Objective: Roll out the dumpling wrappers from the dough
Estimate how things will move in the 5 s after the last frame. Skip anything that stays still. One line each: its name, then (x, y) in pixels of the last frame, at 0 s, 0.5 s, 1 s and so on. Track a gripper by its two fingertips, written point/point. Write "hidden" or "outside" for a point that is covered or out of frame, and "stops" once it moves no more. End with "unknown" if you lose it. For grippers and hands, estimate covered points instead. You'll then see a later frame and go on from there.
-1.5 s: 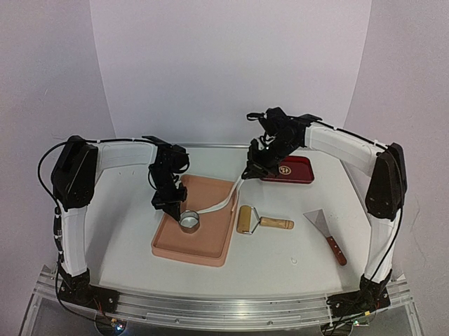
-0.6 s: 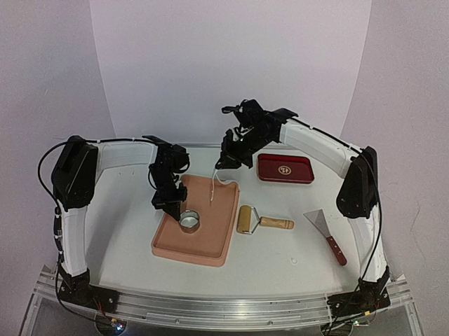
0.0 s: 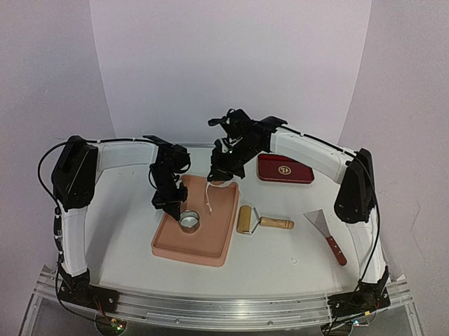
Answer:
white dough strip: (214, 187) (221, 186) (228, 184) (232, 186) (231, 195) (230, 200) (228, 198) (225, 193) (224, 188) (226, 187) (228, 187)
metal ring cutter: (189, 221) (189, 221) (189, 221) (189, 219) (187, 213) (176, 203) (154, 202) (140, 220) (135, 225) stops
left gripper: (177, 220)/(180, 219) (177, 220)/(180, 219) (177, 220)/(180, 219) (177, 218)/(180, 217) (176, 212)/(179, 211) (164, 203)/(167, 202) (143, 203)/(147, 201) (129, 221)/(136, 217) (117, 215)/(133, 208) (157, 186)/(169, 181) (201, 171)/(204, 168)
right gripper: (207, 179)/(210, 181) (207, 177)/(219, 177) (206, 174)/(228, 172) (206, 176)/(234, 173) (204, 187)/(232, 186) (203, 195)/(231, 194) (200, 191)/(228, 192) (195, 183)/(223, 184) (192, 174)/(220, 175) (198, 165)/(226, 173) (210, 152)/(232, 172)

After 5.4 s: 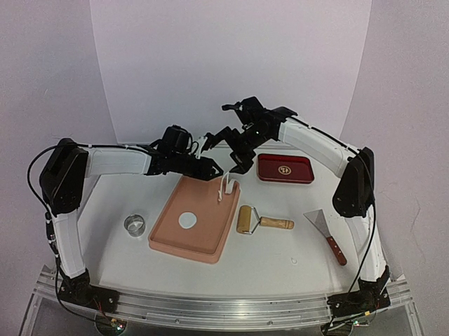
left gripper: (222, 175)/(224, 172) (224, 177)/(226, 174) (228, 173)/(230, 170) (233, 177)/(235, 174) (233, 176)/(235, 174) (230, 177)/(231, 175) (220, 178)/(223, 175) (203, 169)/(213, 167) (160, 178)/(187, 175) (148, 179)/(175, 174) (143, 181)/(170, 174)
right gripper: (208, 148)/(230, 171) (215, 148)/(234, 171) (223, 147)/(240, 171) (223, 146)/(239, 170) (225, 144)/(240, 169) (227, 144)/(242, 169) (233, 144)/(249, 168) (253, 144)/(276, 162) (302, 200)/(331, 204) (317, 228)/(345, 236) (327, 247)/(352, 257)

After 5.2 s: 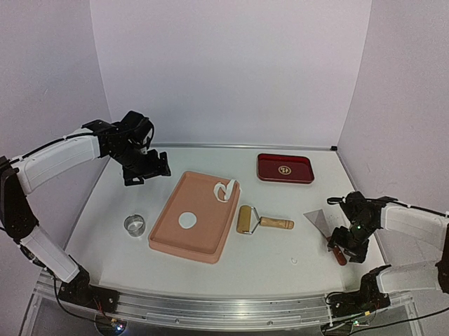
metal spatula with wooden handle: (326, 234) (326, 234) (326, 234) (324, 212) (306, 183) (265, 160) (238, 157) (228, 160) (225, 149) (221, 126) (217, 100)
left gripper: (144, 183)/(170, 175) (145, 184)/(171, 175) (147, 183)/(173, 175) (150, 183)/(176, 174) (164, 177)/(187, 165) (195, 162)/(212, 149) (218, 153)/(228, 142) (226, 147)/(229, 142) (222, 132)/(224, 130) (214, 109)/(216, 106) (205, 87)/(206, 84)
right gripper: (328, 250)/(350, 261) (327, 253)/(345, 262) (326, 258)/(340, 264) (319, 238)/(331, 243) (301, 215)/(310, 219) (268, 198)/(274, 203) (244, 196)/(251, 201) (235, 200)/(243, 204) (236, 182)/(250, 192) (239, 145)/(258, 166) (231, 101)/(233, 124)

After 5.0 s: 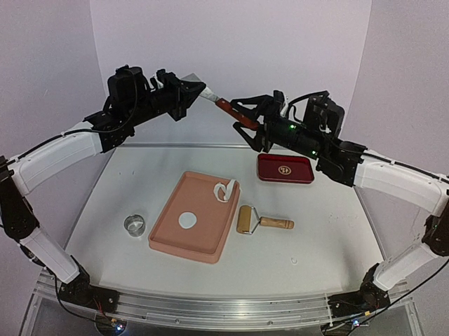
metal spatula with wooden handle: (217, 101) (216, 98) (216, 100) (214, 104) (212, 111) (216, 137) (228, 192) (227, 219) (226, 224) (223, 221) (220, 217)
left gripper: (205, 87)/(206, 84) (204, 86)/(205, 83) (204, 87)/(206, 84) (201, 94)/(204, 86) (193, 109)/(199, 89) (173, 131)/(184, 105) (144, 175)/(162, 160) (145, 210)/(163, 205) (152, 218)/(167, 215) (156, 217)/(167, 216) (156, 216)/(164, 216)
right gripper: (231, 102)/(234, 125) (230, 98)/(230, 115) (230, 101)/(229, 114) (228, 107)/(228, 118) (227, 116)/(228, 125) (232, 140)/(233, 148) (243, 191)/(246, 197) (241, 214)/(245, 220) (239, 218)/(243, 224) (237, 214)/(241, 220) (234, 211)/(238, 217)

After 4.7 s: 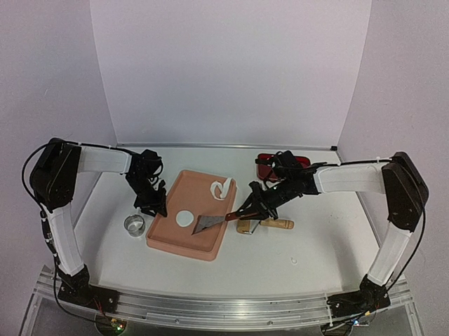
white dough strip: (221, 189) (219, 186) (218, 185) (216, 184) (213, 182) (210, 181) (209, 180) (208, 179) (210, 173) (214, 166) (211, 179)
round dough wrapper: (184, 218) (184, 217) (182, 216) (181, 215) (179, 213) (176, 212) (171, 209) (165, 205) (163, 202) (169, 200) (170, 208)
pink tray: (192, 214) (192, 213) (192, 212) (192, 211) (190, 210) (189, 209) (187, 206) (186, 205) (187, 201) (193, 197) (191, 208)
metal spatula with wooden handle: (222, 219) (219, 216) (217, 216) (219, 214) (216, 211) (213, 209) (209, 207) (197, 207) (191, 205) (197, 202) (202, 207)
left gripper: (156, 216)/(167, 216) (156, 216)/(163, 216) (157, 216)/(163, 216) (158, 215)/(163, 216) (156, 214)/(161, 215) (154, 213)/(159, 214) (152, 209)/(157, 211) (150, 207)/(156, 209) (151, 205)/(156, 206) (157, 202)/(162, 204) (156, 214)/(161, 215)
right gripper: (236, 213)/(240, 218) (233, 211)/(237, 216) (232, 210)/(236, 215) (233, 209)/(237, 214) (230, 206)/(235, 211) (228, 203)/(232, 208) (225, 202)/(229, 208) (212, 202)/(216, 208) (207, 201)/(210, 207) (213, 199)/(216, 205) (218, 203)/(222, 208)

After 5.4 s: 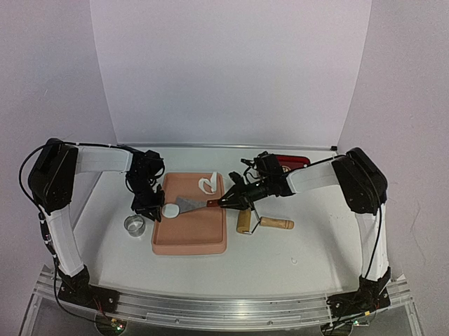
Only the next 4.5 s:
round dough wrapper: (170, 211) (171, 212) (172, 212) (172, 213) (171, 213) (172, 212) (172, 205) (171, 198) (178, 179) (197, 143)
metal spatula with wooden handle: (203, 204) (199, 206) (198, 208) (197, 208) (197, 207) (198, 208) (198, 202) (199, 196) (207, 178) (226, 147)
left gripper: (155, 220)/(161, 221) (155, 220)/(166, 219) (141, 207)/(159, 202) (127, 192)/(148, 185) (126, 189)/(147, 182) (126, 186)/(146, 178) (124, 185)/(146, 176) (121, 185)/(146, 173) (118, 183)/(145, 171) (115, 181)/(141, 168)
right gripper: (218, 202)/(221, 207) (212, 204)/(216, 210) (211, 206)/(214, 211) (211, 206)/(214, 211) (210, 205)/(213, 211) (212, 205)/(215, 211) (213, 200)/(215, 206) (215, 194)/(216, 200) (223, 178)/(223, 184) (242, 148)/(241, 155)

